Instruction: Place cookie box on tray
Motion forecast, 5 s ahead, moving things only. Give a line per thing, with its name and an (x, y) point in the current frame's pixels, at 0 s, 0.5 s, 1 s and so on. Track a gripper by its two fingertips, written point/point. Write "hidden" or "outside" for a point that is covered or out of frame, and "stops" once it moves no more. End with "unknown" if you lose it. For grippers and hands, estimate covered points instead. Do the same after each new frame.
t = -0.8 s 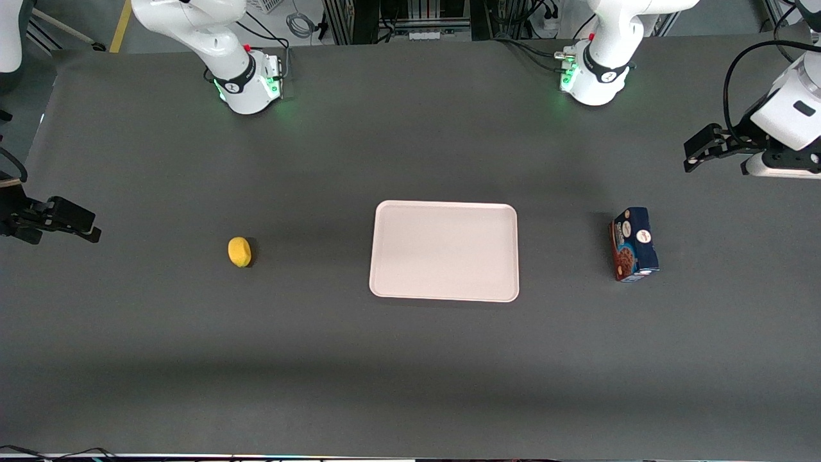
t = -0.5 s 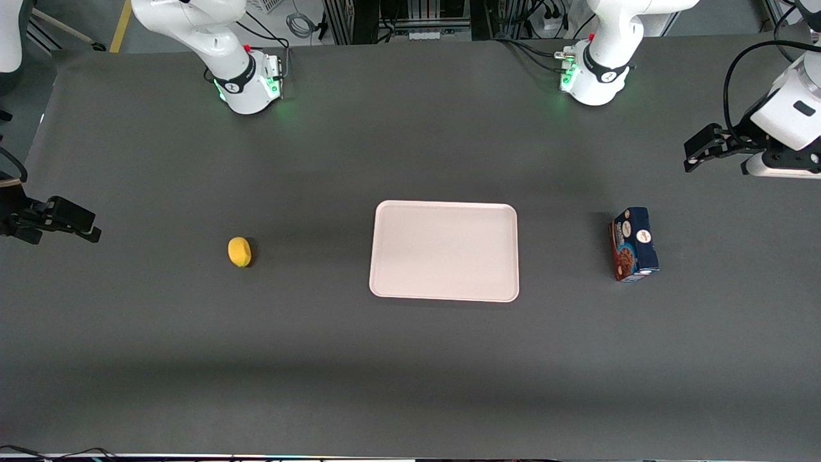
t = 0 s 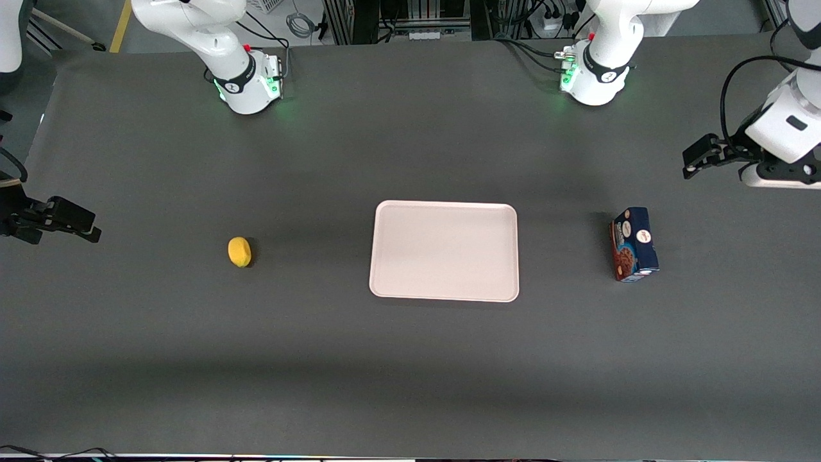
blue cookie box: (634, 244) (634, 244) (634, 244) (634, 244) (634, 244) (634, 244) (634, 245) (636, 246) (638, 246) (623, 239) (552, 223)
right gripper: (685, 175)/(741, 176) (671, 203)/(721, 203) (647, 218)/(692, 220) (625, 232)/(665, 235) (617, 238)/(654, 239) (620, 239)/(648, 239) (622, 239)/(647, 239) (626, 241)/(649, 241) (628, 239)/(652, 239) (613, 231)/(639, 231) (540, 216)/(567, 216)

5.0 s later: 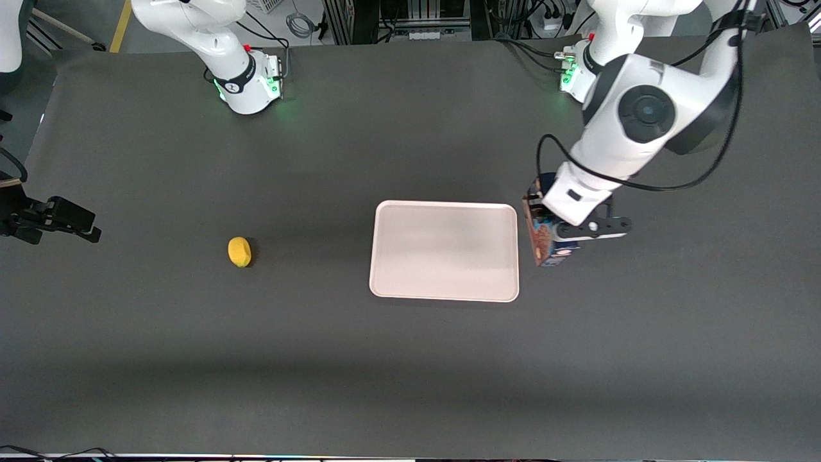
blue cookie box: (552, 223) (523, 235) (500, 245) stops
right gripper: (540, 216)/(567, 216) (512, 229)/(536, 229) (488, 241)/(511, 241) (484, 244)/(507, 244) (483, 245)/(509, 245) (476, 246)/(514, 246) (478, 248)/(520, 249) (556, 238)/(605, 240) (637, 220)/(693, 221) (690, 193)/(749, 191) (691, 180)/(750, 178)

